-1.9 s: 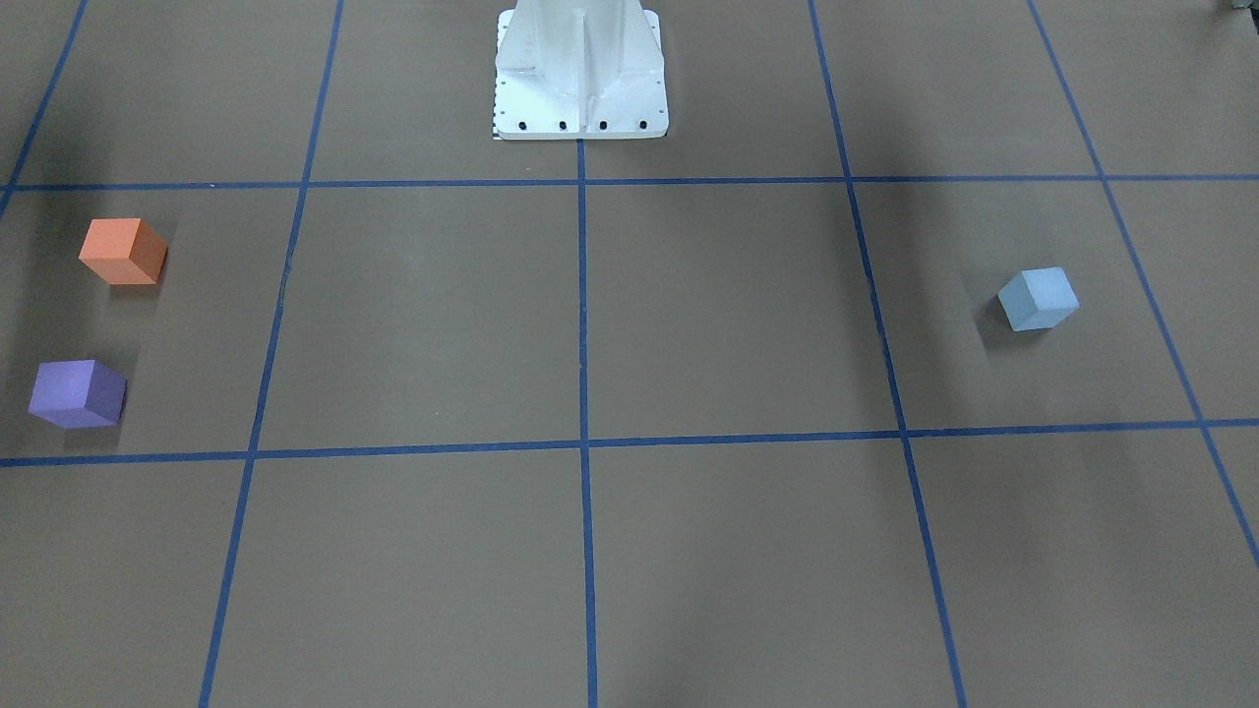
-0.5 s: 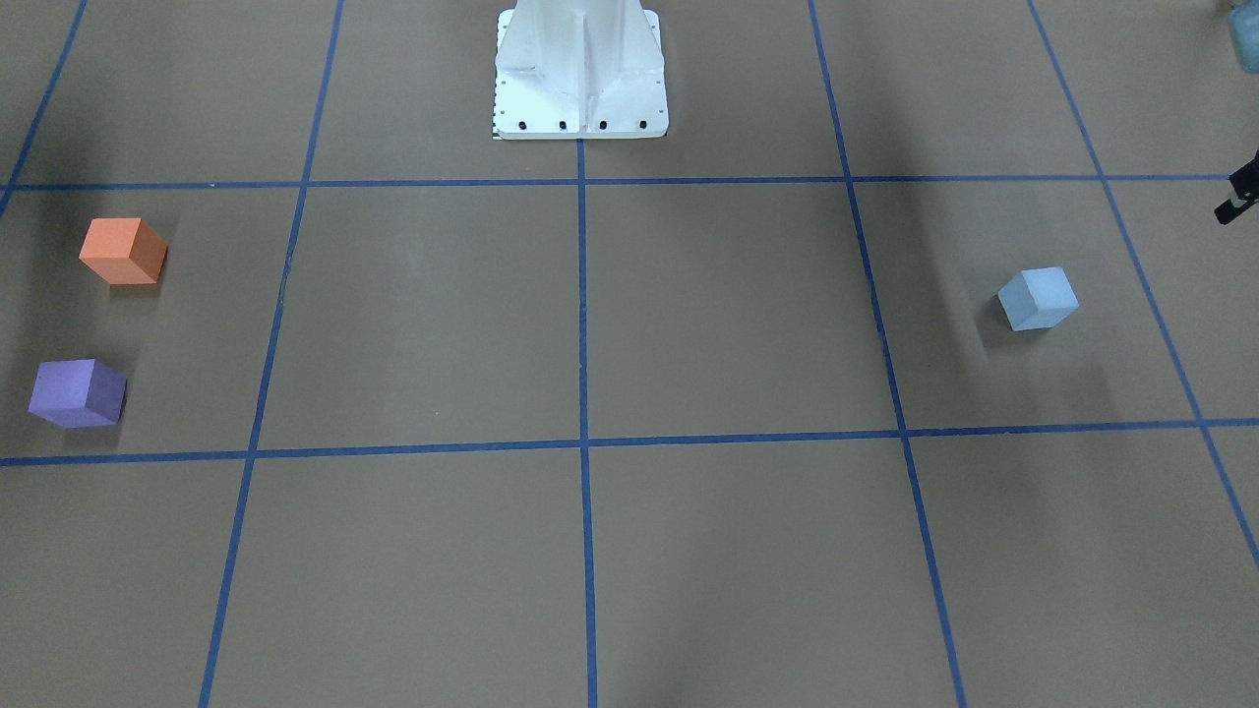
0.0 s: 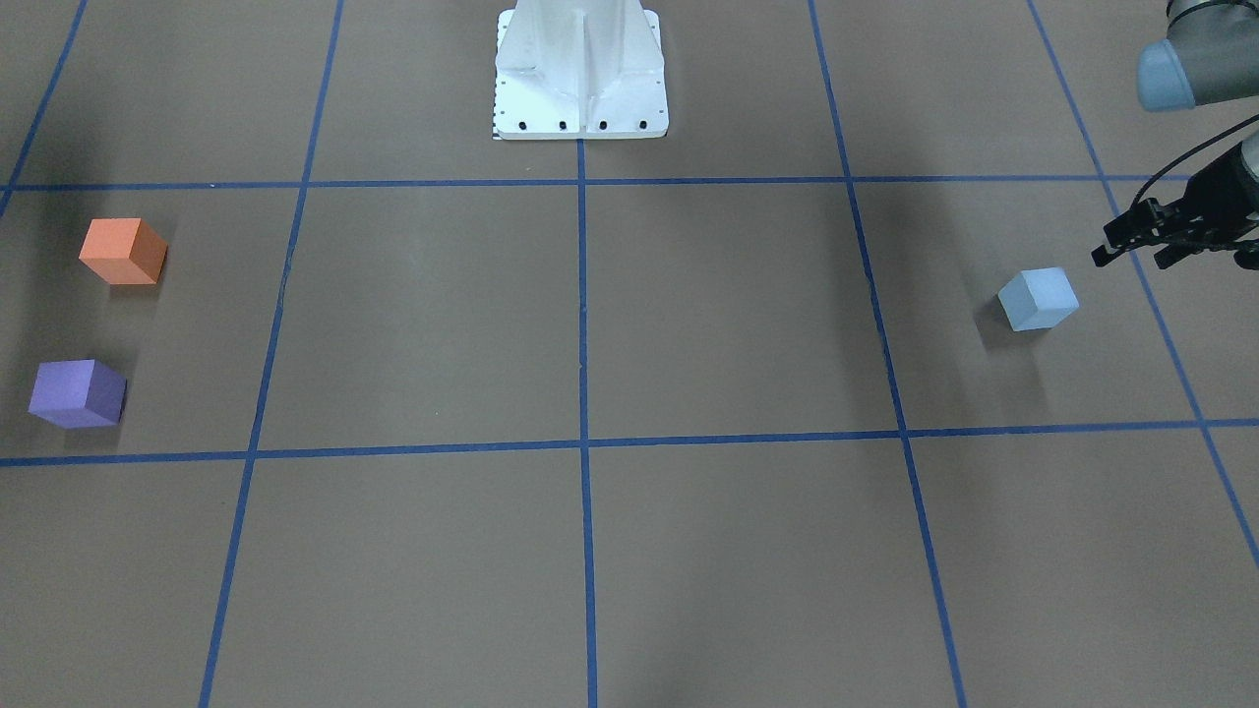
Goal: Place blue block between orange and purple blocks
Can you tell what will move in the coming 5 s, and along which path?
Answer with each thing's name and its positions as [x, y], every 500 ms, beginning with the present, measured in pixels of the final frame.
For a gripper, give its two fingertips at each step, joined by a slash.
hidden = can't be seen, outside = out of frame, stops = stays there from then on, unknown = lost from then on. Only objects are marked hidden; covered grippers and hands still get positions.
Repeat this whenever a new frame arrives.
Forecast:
light blue block: [1039, 299] [1039, 299] [1039, 299] [1039, 299] [1037, 300] [1030, 303] [986, 300] [846, 284] [581, 280] [527, 285] [473, 290]
robot's left gripper: [1162, 262]/[1102, 259] [1102, 271]/[1045, 272] [1084, 294]/[1026, 295] [1077, 297]/[1018, 300] [1068, 297]/[1010, 300] [1056, 297]/[1001, 299] [1012, 303]/[975, 300] [839, 278]/[800, 271] [594, 283]/[554, 278] [473, 296]/[432, 293] [461, 299]/[422, 296]

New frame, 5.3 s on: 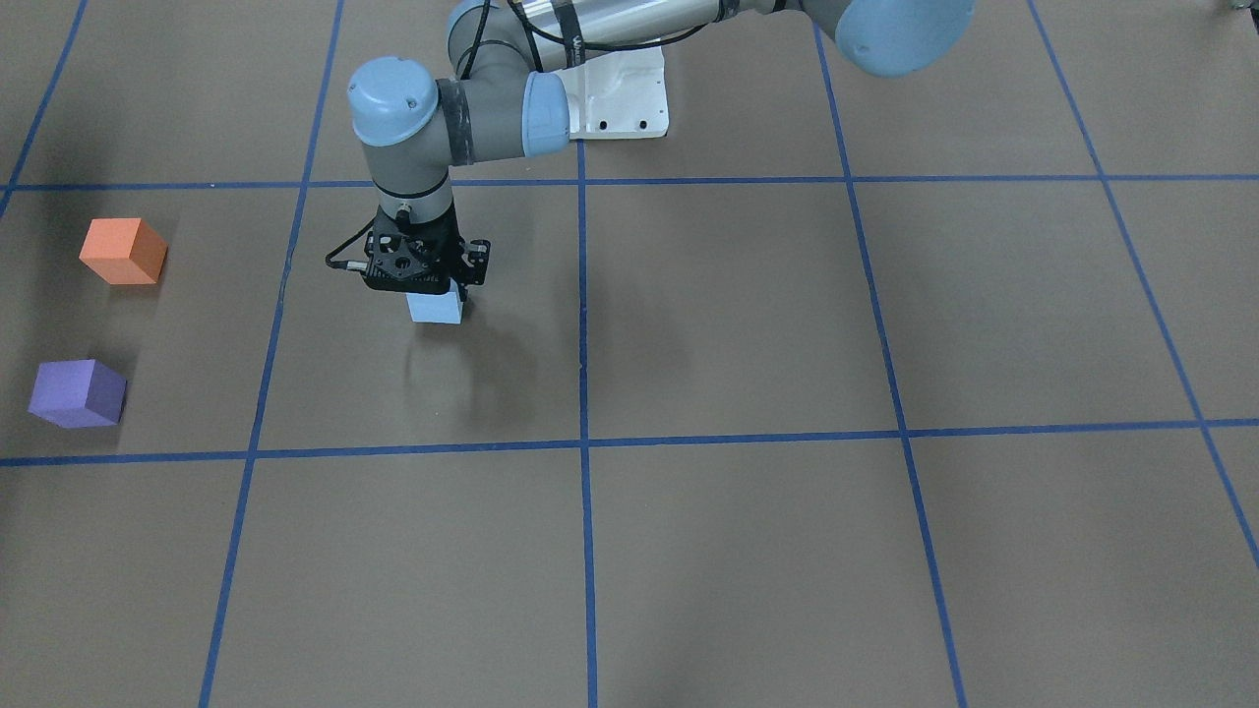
robot's left gripper: [462, 300]/[420, 297] [470, 297]/[407, 294] [491, 268]/[417, 265] [644, 281]/[572, 275] [853, 282]/[783, 270] [920, 274]/[850, 258] stops
robot's right gripper: outside outside outside [31, 279]/outside [268, 283]/[203, 292] [461, 273]/[392, 271] [479, 291]/[411, 283] [469, 303]/[402, 293] [468, 309]/[401, 299] [465, 311]/[407, 302] [438, 305]/[396, 300]

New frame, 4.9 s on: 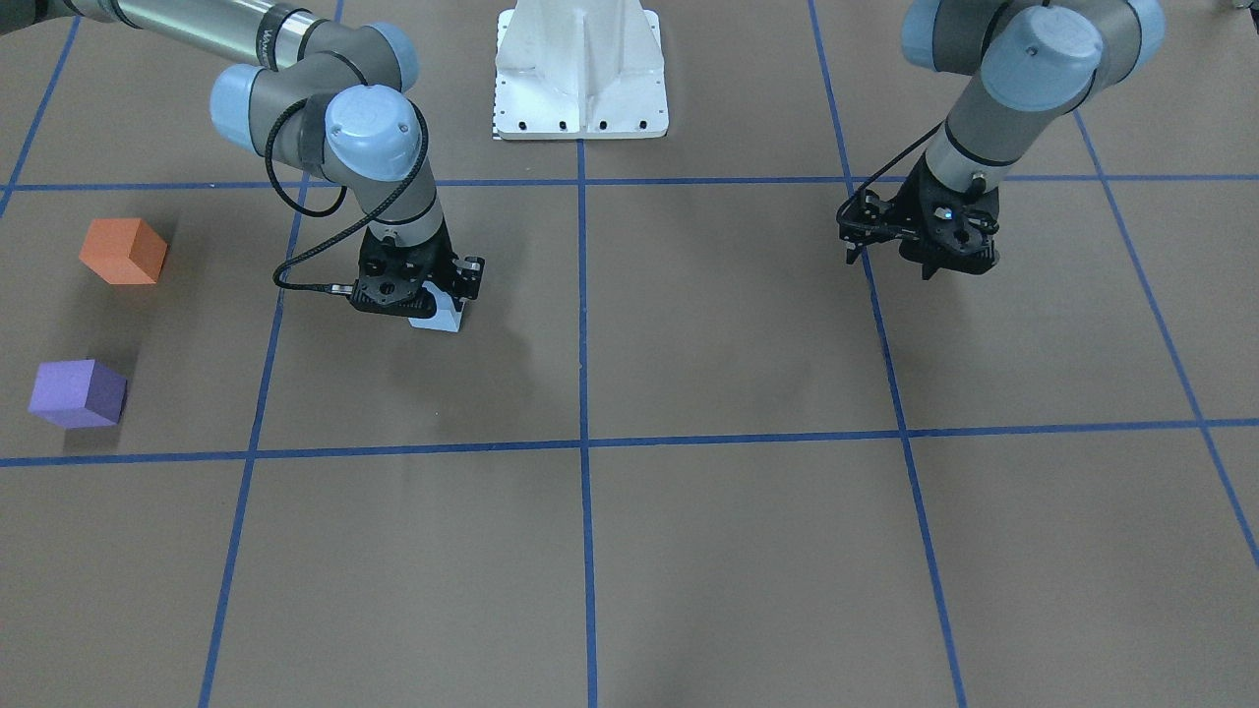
light blue block: [437, 299] [296, 292] [156, 285] [91, 288] [91, 299] [92, 311] [95, 317] stops
robot's right gripper: [448, 307]/[406, 302] [310, 295]/[265, 291] [157, 291]/[110, 287] [112, 292]/[65, 289] [114, 308]/[69, 306] [119, 321]/[74, 319] [122, 323]/[77, 321] [128, 321]/[83, 320] [129, 321]/[84, 320] [140, 319]/[67, 317] [145, 307]/[69, 308]

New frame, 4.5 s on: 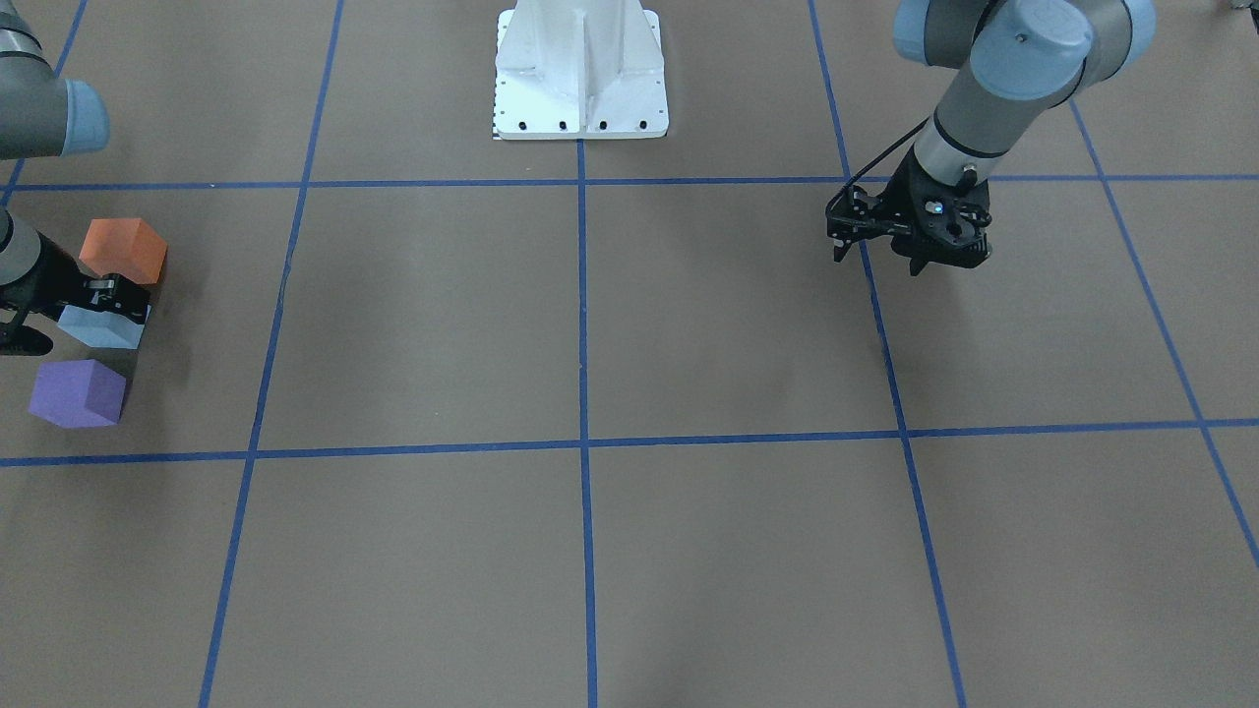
robot's left gripper: [910, 271]/[840, 258] [910, 266]/[840, 252] [948, 247]/[875, 233] [1093, 241]/[1014, 228] outside/[1214, 222] outside outside outside outside outside outside
robot's right gripper: [140, 319]/[67, 317] [145, 306]/[69, 307] [86, 290]/[5, 290] outside outside outside outside outside outside outside outside

